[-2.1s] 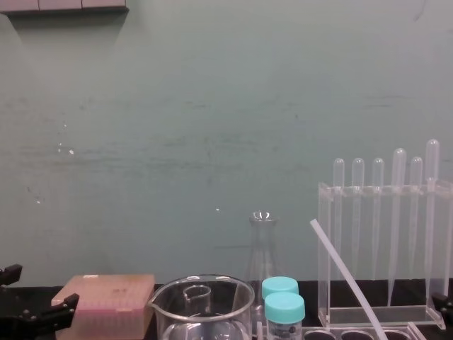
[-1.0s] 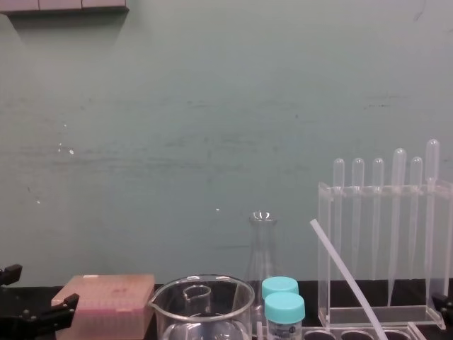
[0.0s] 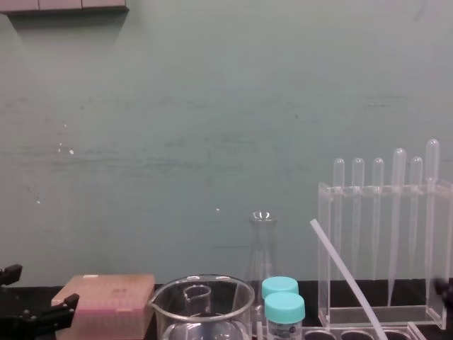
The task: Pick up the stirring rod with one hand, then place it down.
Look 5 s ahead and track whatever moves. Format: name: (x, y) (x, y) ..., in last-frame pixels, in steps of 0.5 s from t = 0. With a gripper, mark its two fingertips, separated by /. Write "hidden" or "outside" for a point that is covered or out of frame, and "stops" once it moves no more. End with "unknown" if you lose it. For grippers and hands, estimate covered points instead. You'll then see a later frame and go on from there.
white stirring rod: (364, 306) (364, 306) (364, 306) (365, 305) (365, 305) (365, 305) (367, 296) (373, 247) (380, 198) (391, 190) (402, 204)
right gripper: (437, 284)/(452, 258) (394, 174)/(452, 141) (353, 212)/(406, 185) (311, 251)/(360, 228) (299, 265)/(337, 247) (305, 262)/(331, 250) (314, 249)/(329, 242) (330, 195)/(344, 189) (346, 142)/(358, 137) (361, 131)/(372, 126) (371, 144)/(383, 140)

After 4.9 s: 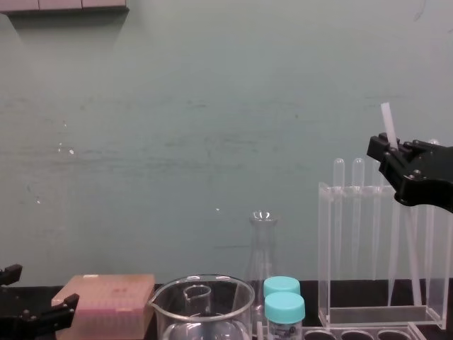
white stirring rod: (402, 205) (401, 202) (400, 201) (400, 200) (400, 200) (400, 200) (400, 200) (400, 200) (392, 208) (379, 236) (370, 263)
right gripper: (372, 145)/(383, 140) (371, 143)/(382, 138) (370, 141)/(382, 136) (370, 141)/(382, 136) (370, 141)/(382, 136) (370, 141)/(382, 136) (370, 141)/(382, 136) (370, 141)/(382, 136) (361, 147)/(372, 142) (346, 176)/(356, 171) (332, 204)/(342, 199)

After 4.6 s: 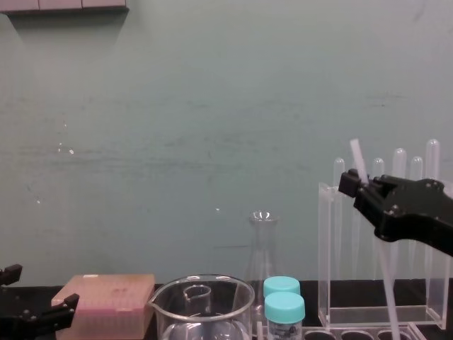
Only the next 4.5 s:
white stirring rod: (376, 242) (368, 269) (365, 287) (365, 296) (365, 305) stops
right gripper: (343, 181)/(353, 176) (330, 210)/(339, 204) (323, 229)/(332, 223) (320, 233)/(333, 225) (312, 232)/(337, 215) (305, 227)/(346, 199) (374, 169)/(429, 142) (387, 198)/(438, 173) (401, 228)/(446, 203) (411, 252)/(452, 227)

